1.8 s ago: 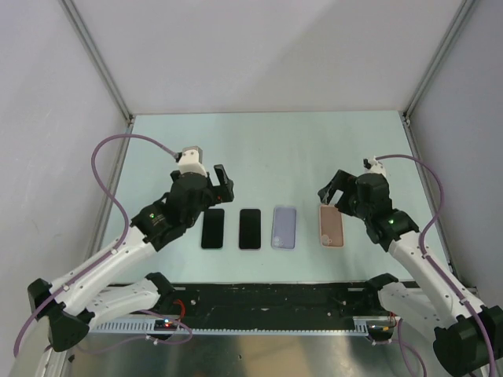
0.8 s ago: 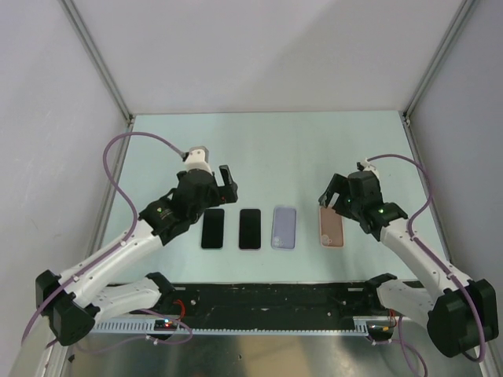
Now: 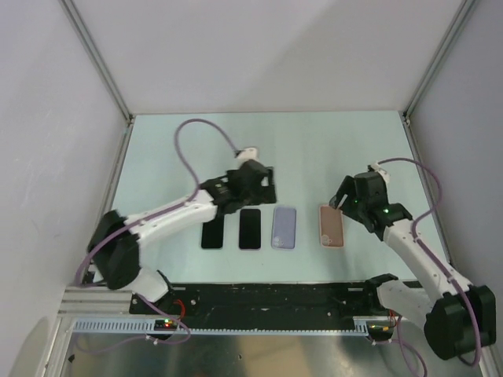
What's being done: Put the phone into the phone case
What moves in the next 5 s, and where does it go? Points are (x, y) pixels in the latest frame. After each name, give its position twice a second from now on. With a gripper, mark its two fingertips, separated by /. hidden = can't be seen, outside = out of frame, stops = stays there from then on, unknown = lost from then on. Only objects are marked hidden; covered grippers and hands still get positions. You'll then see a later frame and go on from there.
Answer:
pink phone case: (332, 226) (332, 226) (332, 226) (330, 232) (298, 207) (264, 181) (260, 187) stops
robot's left gripper: (249, 195)/(274, 194) (309, 217)/(329, 221) (315, 223)/(327, 227) (321, 223)/(321, 223) (295, 165)/(295, 165) (263, 169)/(263, 169) (262, 175)/(262, 179) (249, 147)/(265, 164) (217, 203)/(241, 199) (234, 216)/(259, 214) (238, 222)/(262, 220)
robot's right gripper: (332, 201)/(351, 212) (361, 199)/(379, 214) (362, 202)/(380, 216) (361, 202)/(378, 216) (357, 197)/(375, 211) (345, 194)/(362, 207) (328, 197)/(347, 208) (308, 205)/(328, 213) (301, 209)/(322, 215) (304, 206)/(324, 213) (304, 205)/(325, 212)

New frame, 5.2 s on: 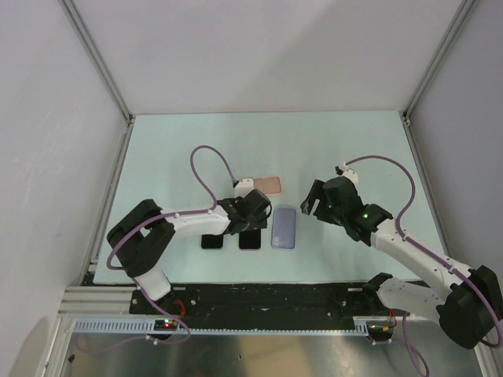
black phone: (250, 229) (256, 228) (257, 230) (256, 229) (258, 231) (260, 234) (261, 241) (259, 246) stops
lavender phone case: (284, 228) (284, 228) (284, 228) (284, 228) (288, 229) (293, 230) (299, 234) stops
robot's left gripper: (239, 223)/(261, 221) (248, 220)/(256, 221) (241, 219)/(255, 221) (238, 220)/(247, 220) (245, 216)/(250, 215) (257, 213)/(261, 213) (274, 226)/(278, 227) (260, 229)/(269, 231) (225, 241)/(240, 234) (195, 218)/(212, 205) (192, 214)/(208, 201)
robot's right gripper: (303, 205)/(323, 212) (300, 203)/(320, 209) (275, 217)/(289, 219) (263, 236)/(269, 237) (270, 237)/(272, 238) (292, 228)/(295, 229) (298, 216)/(302, 217) (289, 220)/(303, 222) (263, 235)/(283, 225) (250, 249)/(264, 232) (248, 258)/(261, 238)

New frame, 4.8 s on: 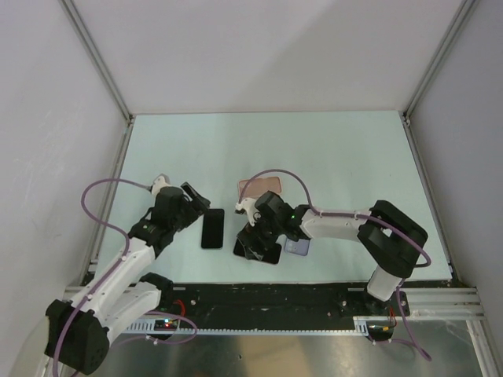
pink phone case: (260, 187) (260, 187) (260, 187) (260, 187) (260, 187) (260, 187) (259, 190) (256, 196) (256, 204) (258, 209) (260, 211)
black phone: (258, 250) (257, 250) (256, 250) (265, 240) (273, 233) (274, 226) (271, 216) (272, 211) (271, 216) (270, 221) (270, 222)
lavender phone case: (299, 234) (299, 234) (300, 234) (302, 234) (307, 233) stops
robot's left gripper: (191, 215)/(207, 201) (192, 212)/(208, 199) (195, 188)/(210, 177) (216, 175)/(230, 169) (234, 183)/(243, 180) (235, 189)/(241, 188) (240, 187)/(240, 187) (237, 187)/(237, 187) (242, 188)/(242, 188) (248, 191)/(248, 191) (249, 192)/(249, 192)
robot's right gripper: (247, 257)/(260, 238) (249, 260)/(261, 238) (250, 254)/(259, 238) (256, 239)/(270, 226) (265, 231)/(281, 222) (266, 227)/(283, 219) (262, 214)/(279, 207) (262, 208)/(280, 202) (262, 211)/(279, 204) (261, 214)/(275, 209) (260, 212)/(273, 207)

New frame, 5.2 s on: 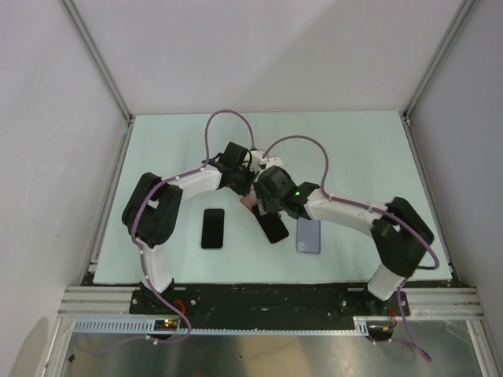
black phone: (270, 222) (270, 221) (269, 221) (269, 221) (269, 221) (268, 220) (267, 219) (269, 217) (269, 217) (266, 214) (263, 210)
robot's left gripper: (250, 192)/(250, 192) (249, 192)/(253, 194) (248, 182)/(254, 184) (257, 197)/(261, 199) (257, 205)/(259, 206) (257, 206)/(259, 207) (258, 206)/(259, 207) (258, 207)/(259, 207) (259, 207)/(260, 207) (260, 206)/(261, 206) (258, 199)/(261, 199)
robot's right gripper: (263, 205)/(279, 200) (276, 229)/(294, 230) (274, 240)/(290, 244) (275, 238)/(288, 244) (274, 237)/(286, 243) (273, 232)/(284, 238) (274, 230)/(284, 235) (279, 220)/(288, 227) (279, 220)/(286, 226) (276, 217)/(282, 222) (271, 212)/(272, 213)

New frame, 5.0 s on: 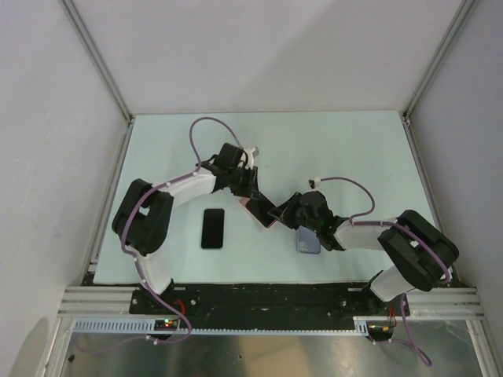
black phone: (263, 210) (265, 209) (269, 204) (272, 209) (269, 217) (269, 219) (268, 218) (268, 217) (265, 216) (262, 214) (261, 214)
robot's left gripper: (255, 196)/(259, 197) (231, 184)/(236, 184) (242, 192)/(248, 194) (245, 197)/(245, 197) (241, 208)/(241, 208) (242, 210)/(242, 210) (243, 211)/(243, 211) (243, 211)/(243, 211) (243, 211)/(243, 211) (242, 211)/(242, 211) (234, 209)/(242, 211)
robot's right gripper: (270, 211)/(272, 212) (272, 210)/(273, 211) (279, 206)/(280, 207) (282, 207)/(282, 208) (281, 218)/(281, 219) (279, 218)/(280, 219) (279, 218)/(280, 219) (279, 216)/(280, 217) (277, 215)/(278, 216) (271, 213)/(272, 214) (271, 213)/(272, 214)

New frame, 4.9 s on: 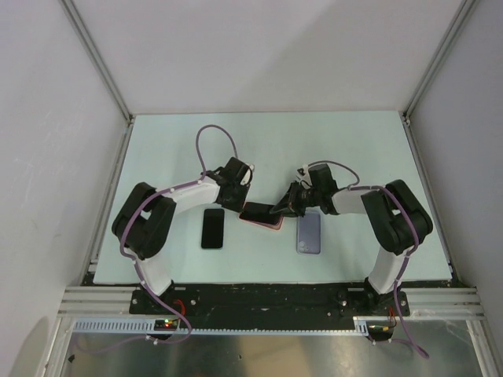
robot's left gripper: (238, 210)/(242, 211) (236, 196)/(243, 197) (240, 201)/(241, 201) (241, 201)/(241, 201) (242, 202)/(242, 202) (243, 203)/(243, 203) (243, 203)/(243, 204) (233, 213)/(234, 213) (238, 215)/(238, 215) stops
robot's right gripper: (271, 213)/(272, 214) (270, 213)/(271, 214) (269, 213)/(273, 215) (280, 211)/(289, 215) (283, 214)/(290, 217) (282, 219)/(283, 219) (281, 219)/(281, 219) (281, 219)/(281, 219) (281, 220)/(281, 220) (278, 218)/(282, 218) (276, 226)/(280, 226)

